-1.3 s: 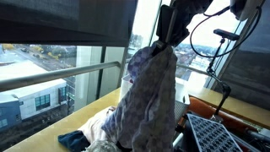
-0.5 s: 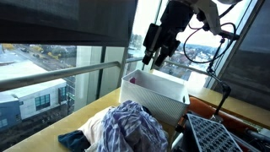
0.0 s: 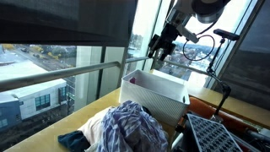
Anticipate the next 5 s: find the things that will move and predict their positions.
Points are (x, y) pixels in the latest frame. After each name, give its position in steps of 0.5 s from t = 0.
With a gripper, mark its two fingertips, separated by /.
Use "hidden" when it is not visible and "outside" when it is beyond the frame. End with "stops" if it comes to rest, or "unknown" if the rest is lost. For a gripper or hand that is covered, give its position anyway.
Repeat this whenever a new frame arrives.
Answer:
purple checkered cloth: (133, 129) (133, 129) (133, 129) (133, 129) (133, 129) (133, 129) (133, 129) (133, 131) (131, 133) (126, 136) (125, 136)
magenta cloth: (133, 82) (133, 83) (133, 83) (134, 83) (135, 79) (137, 76) (139, 76) (141, 86) (145, 104) (152, 132) (152, 130)
gripper: (160, 61)/(150, 58) (147, 80)/(136, 80) (141, 87)/(130, 88) (141, 97)/(130, 99) (141, 97)/(135, 98) (139, 86)/(137, 86) (137, 62)/(135, 61) (133, 50)/(131, 50) (142, 101)/(139, 102) (149, 138)/(146, 140) (149, 118)/(138, 123)

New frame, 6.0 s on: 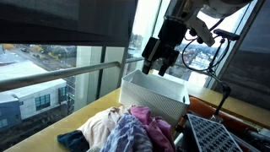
purple checkered cloth: (126, 135) (126, 135) (126, 135) (126, 135) (128, 137) (134, 142) (135, 143) (137, 138) (140, 126) (143, 114) (156, 90)
magenta cloth: (153, 127) (153, 127) (153, 127) (153, 127) (154, 130) (158, 142) (161, 146) (163, 139) (168, 117) (174, 96) (186, 73)
cream knitted cloth: (99, 149) (99, 149) (99, 149) (99, 149) (102, 150) (108, 150) (108, 150) (108, 150) (110, 149) (112, 148) (114, 148)
gripper: (160, 75)/(145, 74) (160, 75)/(145, 74) (160, 75)/(145, 74) (160, 77)/(145, 76) (146, 122)/(127, 130) (144, 150)/outside outside (142, 150)/outside (144, 136)/(137, 137) (149, 100)/(144, 99) (171, 57)/(166, 54)

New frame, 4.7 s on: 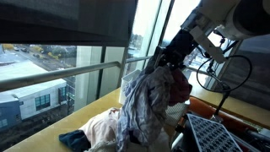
purple checkered cloth: (144, 109) (165, 74) (174, 62) (166, 76) (154, 84) (148, 88) (145, 90) (134, 103) (128, 106) stops
magenta cloth: (176, 87) (195, 61) (200, 54) (185, 70) (168, 82) (161, 89) (160, 91) (156, 105) (150, 105) (148, 102) (148, 102)
white plastic basket: (154, 97) (154, 97) (154, 97) (154, 97) (154, 97) (154, 97) (152, 99) (145, 112) (140, 116) stops
pale pink cloth: (105, 125) (105, 125) (105, 125) (105, 125) (105, 125) (105, 125) (105, 125) (93, 137) (90, 142) stops
dark teal cloth: (111, 131) (111, 131) (111, 131) (111, 131) (111, 131) (111, 131) (111, 131) (120, 141) (122, 144) stops
gripper: (158, 79)/(153, 76) (183, 43)/(179, 39) (189, 47)/(185, 44) (175, 67)/(172, 65) (163, 77)/(159, 75) (154, 86)/(144, 82) (149, 91)/(134, 86) (139, 108)/(118, 104) (138, 105)/(116, 104) (146, 84)/(126, 82) (135, 123)/(119, 124)

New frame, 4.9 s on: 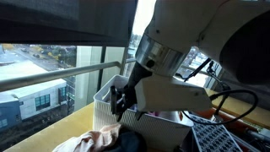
purple checkered cloth: (127, 104) (127, 104) (128, 103) (133, 96) (136, 92) (135, 92) (135, 92) (135, 91) (137, 87) stops
magenta cloth: (148, 102) hidden hidden (152, 95) (152, 94) (151, 94) (151, 94) (150, 92) (151, 88) stops
white plastic basket: (140, 116) (140, 116) (141, 115) (144, 107) (146, 102) (146, 101) (145, 101) (145, 100) (145, 98) stops
gripper: (136, 117)/(118, 118) (127, 133)/(126, 133) (126, 124)/(126, 124) (133, 114)/(133, 114) (137, 110)/(137, 110) (130, 107)/(130, 107) (117, 104)/(117, 104) (110, 97)/(109, 97) (116, 91)/(116, 91) (119, 90)/(118, 90) (105, 101)/(105, 101)

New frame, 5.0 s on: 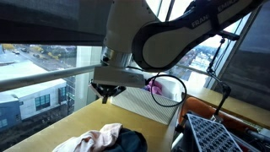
pale pink cloth: (90, 141) (90, 141) hidden (90, 143) (86, 144) (86, 143) (93, 135) (101, 123) (110, 103) (118, 84) (138, 52)
dark teal cloth: (123, 143) (123, 143) hidden hidden (123, 144) (123, 144) (113, 140) (108, 132) (117, 118) (125, 104) (149, 78)
cream knitted cloth: hidden hidden hidden hidden hidden hidden hidden (101, 144) (113, 135) (124, 126) (141, 101)
white cloth: hidden hidden hidden hidden hidden hidden hidden (150, 148) hidden hidden (118, 132)
gripper: (105, 101)/(105, 101) (94, 133)/(93, 134) outside outside outside outside outside (130, 133)/(130, 133) (135, 114)/(135, 114) (142, 86)/(142, 86) (165, 40)/(165, 40)

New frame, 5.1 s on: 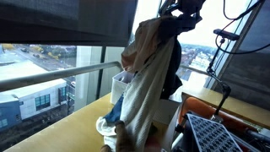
pale pink cloth: (141, 46) (164, 21) (167, 12) (155, 34) (143, 57) (141, 66) (139, 74) (137, 81) stops
dark teal cloth: (154, 74) (180, 46) (186, 32) (173, 50) (159, 68) (154, 74) (149, 81) (145, 87) stops
cream knitted cloth: (144, 96) (169, 71) (179, 53) (167, 68) (155, 82) (156, 86) (157, 89) (158, 92) (158, 92) (158, 92) hidden
gripper: (169, 34)/(169, 34) outside outside (173, 17)/(173, 17) (158, 44)/(158, 44) (152, 60)/(152, 60) (159, 62)/(153, 60) (171, 59)/(157, 54) (172, 102)/(152, 98) (164, 129)/(143, 129) (158, 133)/(137, 134)

